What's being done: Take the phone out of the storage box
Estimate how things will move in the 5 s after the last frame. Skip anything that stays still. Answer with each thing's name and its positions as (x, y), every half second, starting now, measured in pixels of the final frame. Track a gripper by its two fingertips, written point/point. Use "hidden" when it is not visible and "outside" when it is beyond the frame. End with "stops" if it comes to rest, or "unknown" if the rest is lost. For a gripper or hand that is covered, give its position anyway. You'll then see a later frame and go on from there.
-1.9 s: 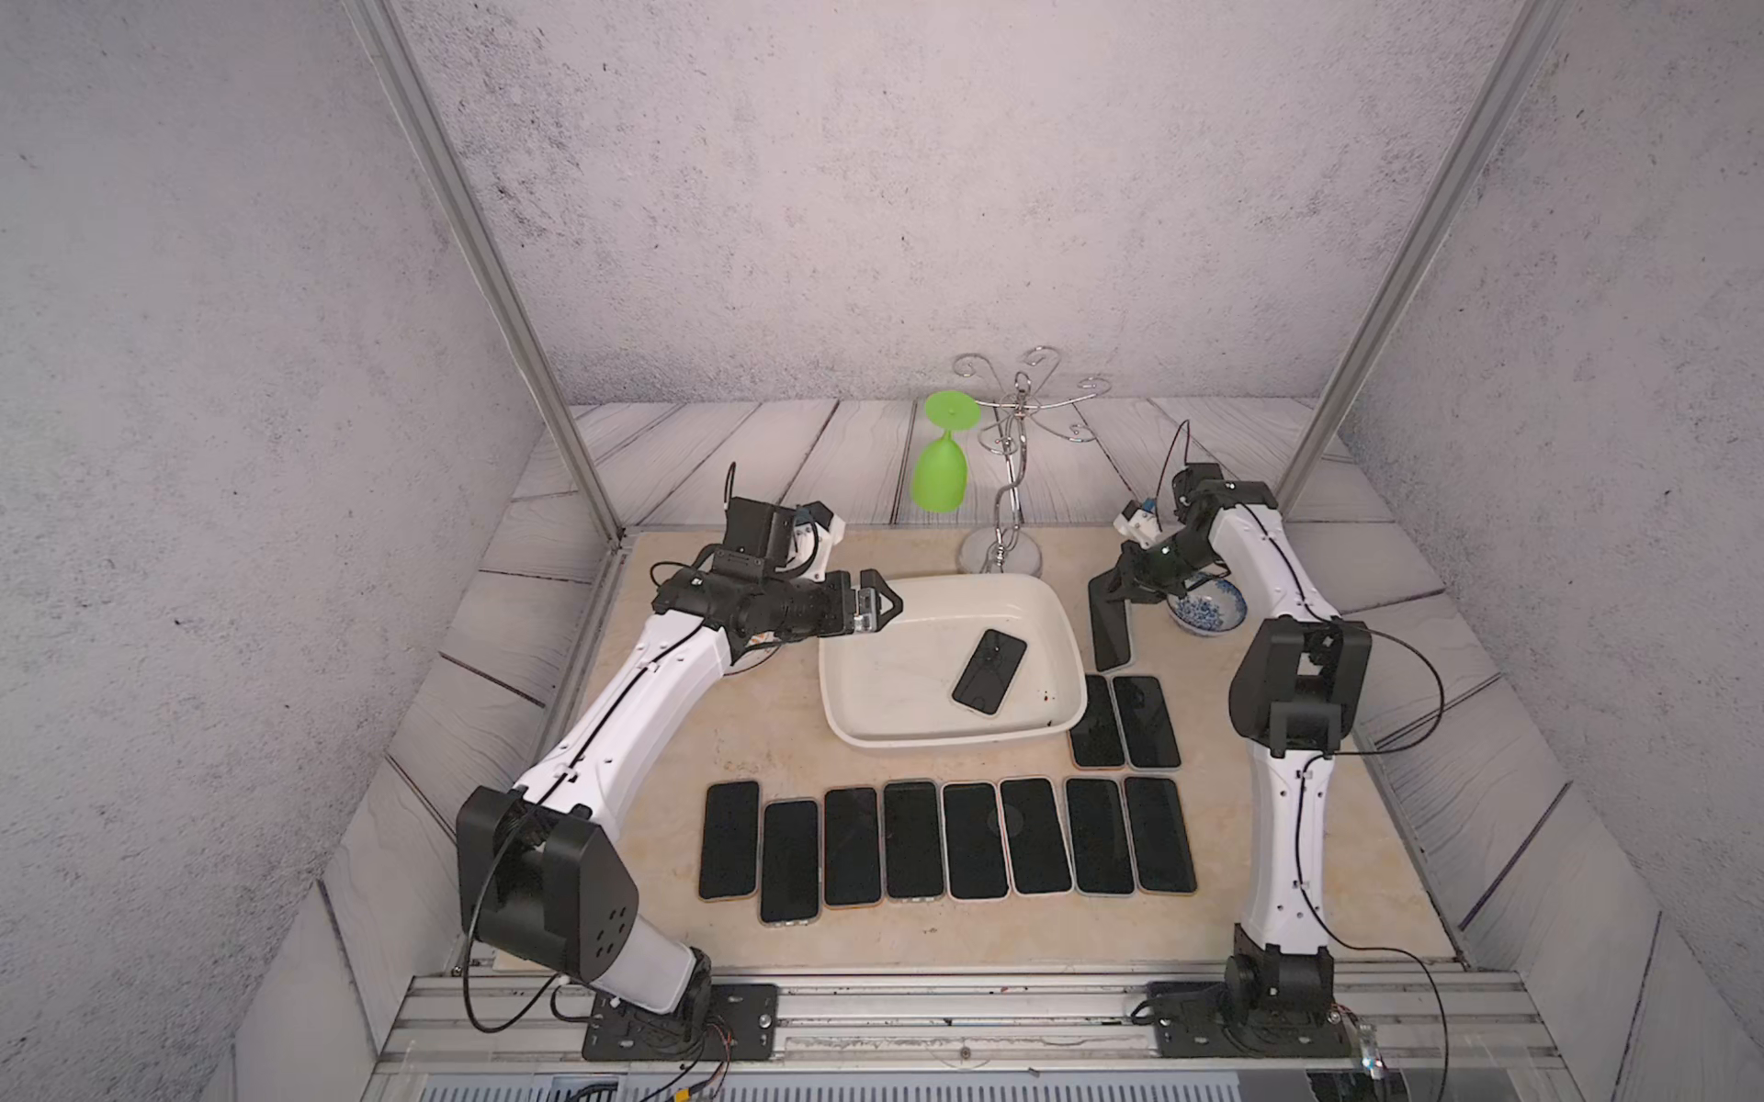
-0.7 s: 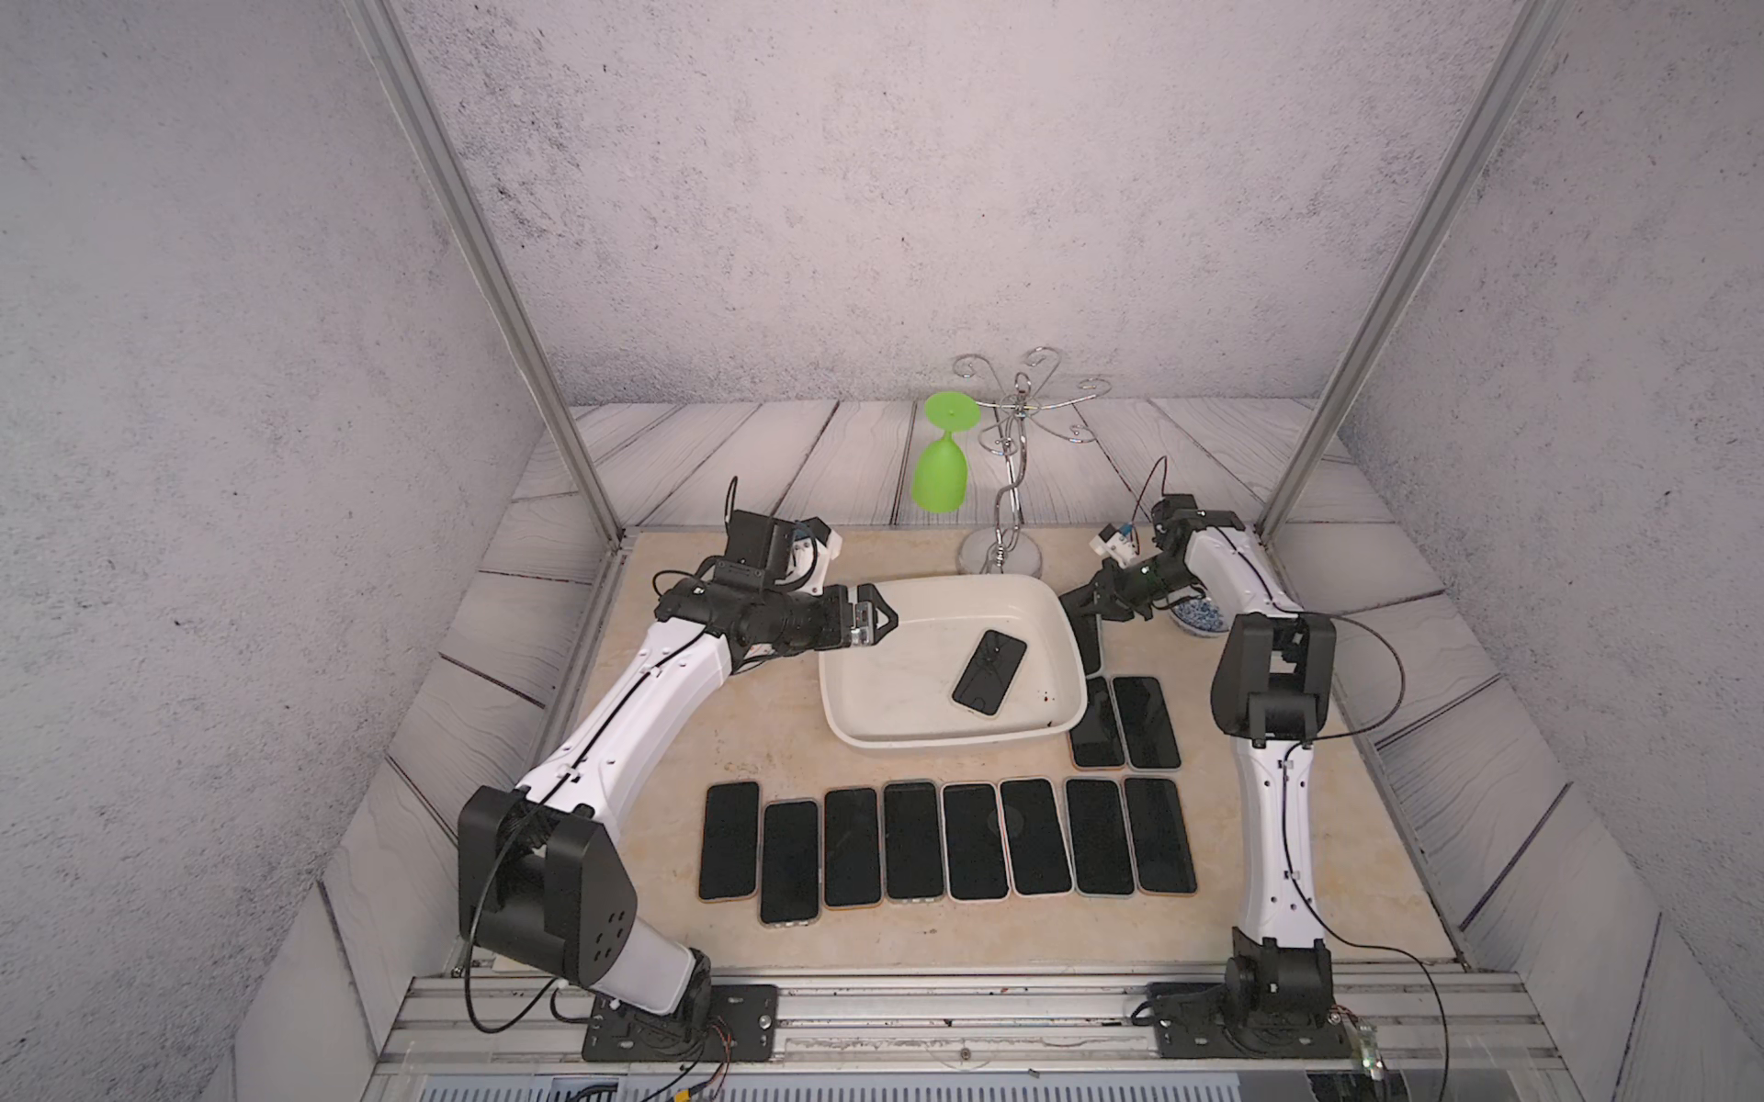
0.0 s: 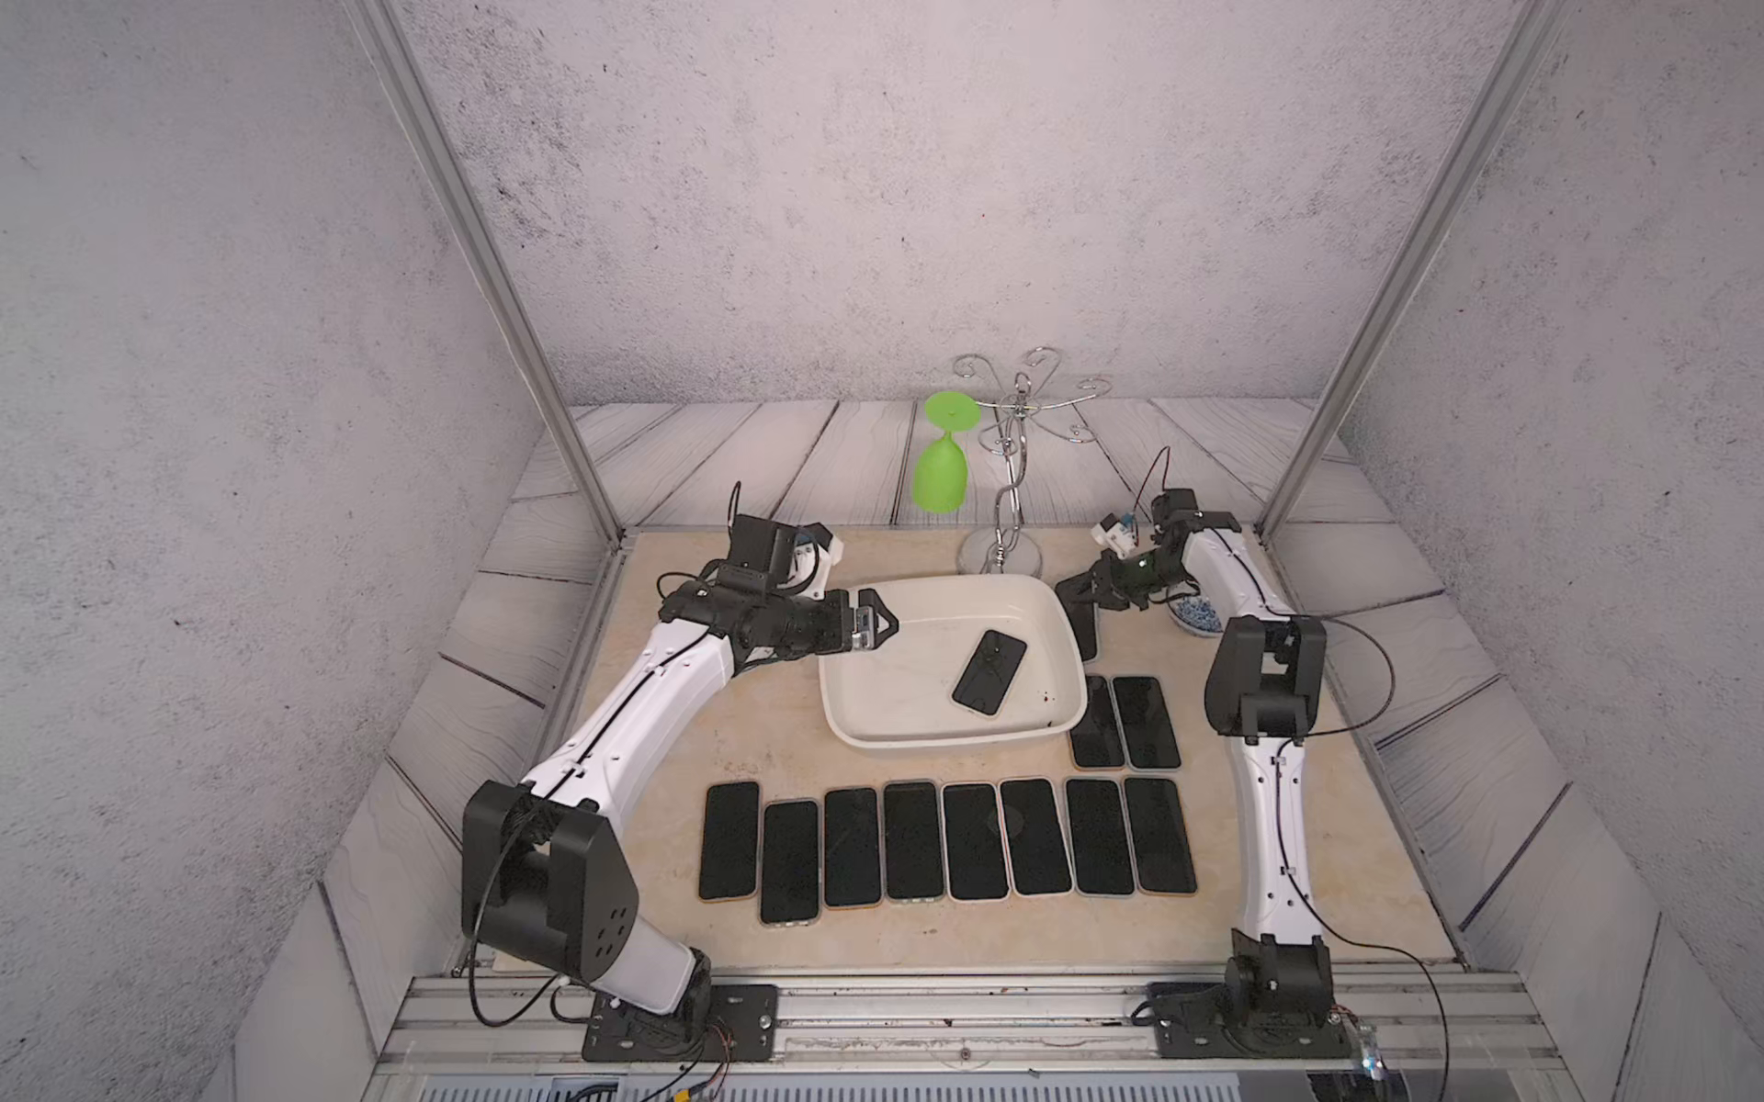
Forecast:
robot's left gripper: (838, 634)/(895, 625) (839, 641)/(896, 632) (842, 649)/(899, 640) (946, 647)/(1005, 671) (973, 667)/(1026, 698) (965, 675)/(1017, 707) (959, 689)/(989, 707) (942, 652)/(998, 674) (946, 691)/(1000, 716) (948, 687)/(1002, 718) (962, 693)/(987, 709)
robot's right gripper: (1065, 599)/(1070, 602) (1067, 615)/(1084, 624) (1088, 600)/(1113, 611) (1095, 582)/(1129, 597) (1081, 594)/(1117, 607) (1082, 592)/(1118, 604) (1073, 596)/(1106, 610) (1036, 609)/(1066, 626) stops

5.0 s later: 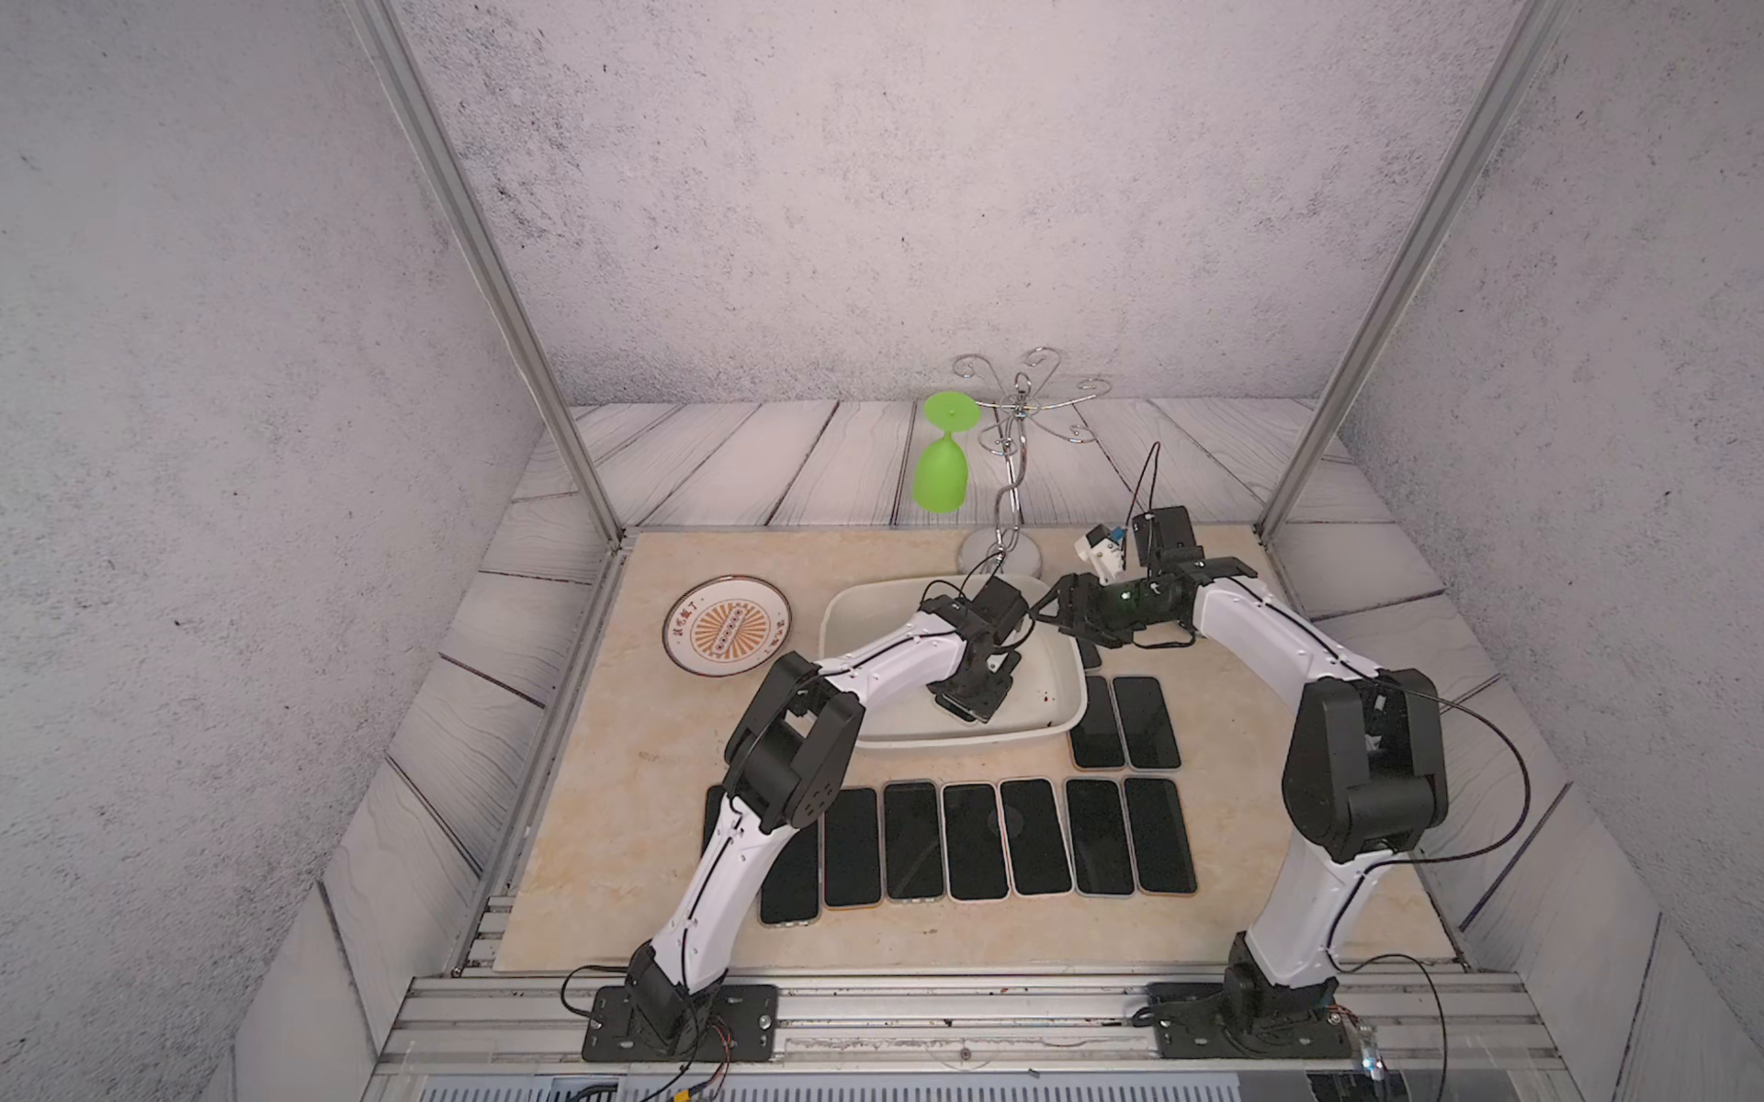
black smartphone: (976, 680) (973, 680) (973, 680) (973, 682) (973, 683) (956, 683) (956, 662) (992, 644) (1050, 627) (1142, 612) (1124, 615)
robot's left gripper: (961, 692)/(988, 709) (942, 662)/(976, 679) (940, 670)/(992, 700) (947, 676)/(998, 708) (953, 679)/(995, 706) (935, 685)/(979, 707) (933, 655)/(979, 672) (931, 672)/(978, 686) (867, 568)/(924, 563) (839, 635)/(896, 628) (833, 638)/(891, 632)
robot's right gripper: (1031, 613)/(1061, 628) (1029, 616)/(1058, 632) (1027, 616)/(1056, 632) (1024, 610)/(1052, 625) (1023, 610)/(1051, 624) (1020, 617)/(1047, 635) (983, 622)/(1009, 643) (953, 642)/(961, 650) (1085, 581)/(1091, 584) (1131, 592)/(1138, 593) (1114, 594)/(1120, 595)

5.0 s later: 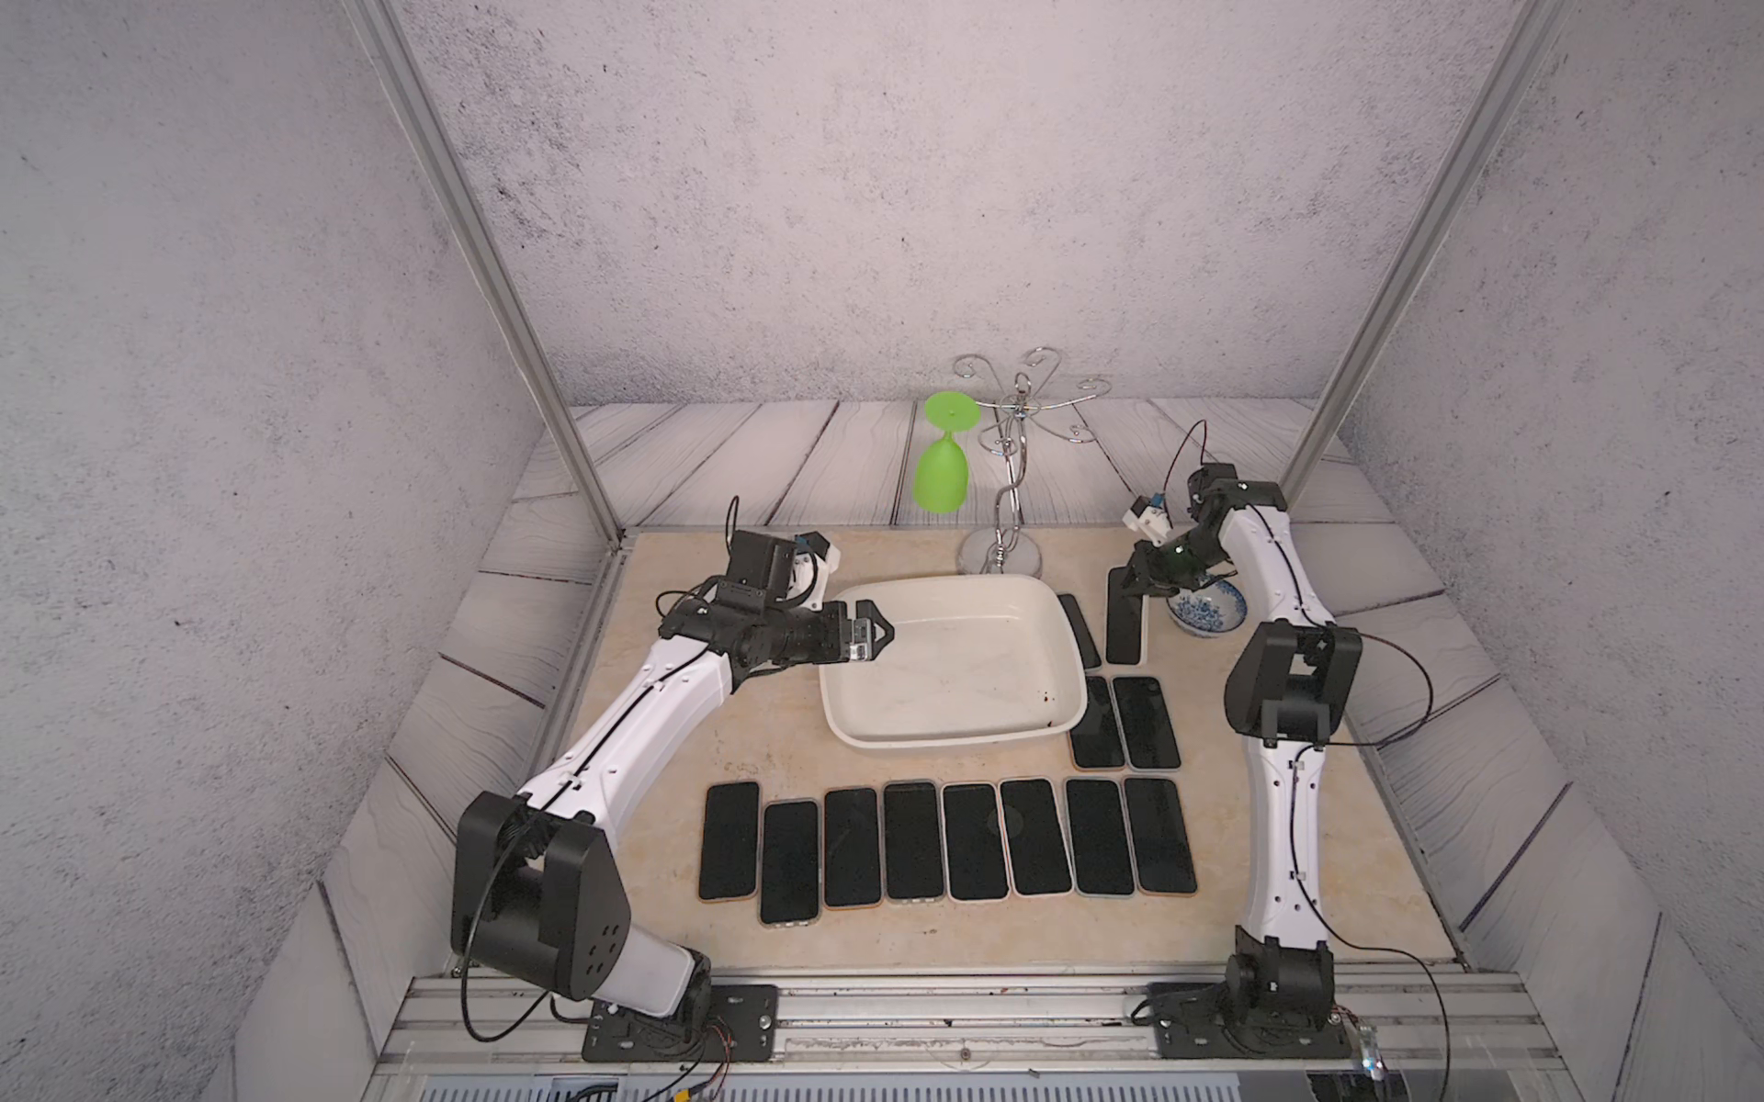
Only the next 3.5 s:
robot's left gripper: (833, 638)/(891, 632) (835, 645)/(892, 638) (833, 657)/(891, 649) (834, 667)/(891, 659) (835, 665)/(892, 656) (795, 610)/(860, 612) (633, 696)/(706, 678) (650, 698)/(717, 684)
robot's right gripper: (1115, 593)/(1121, 594) (1108, 605)/(1123, 608) (1112, 627)/(1134, 634) (1110, 626)/(1145, 640) (1106, 587)/(1151, 609) (1088, 580)/(1144, 579) (1161, 674)/(1235, 684) (1169, 681)/(1242, 693)

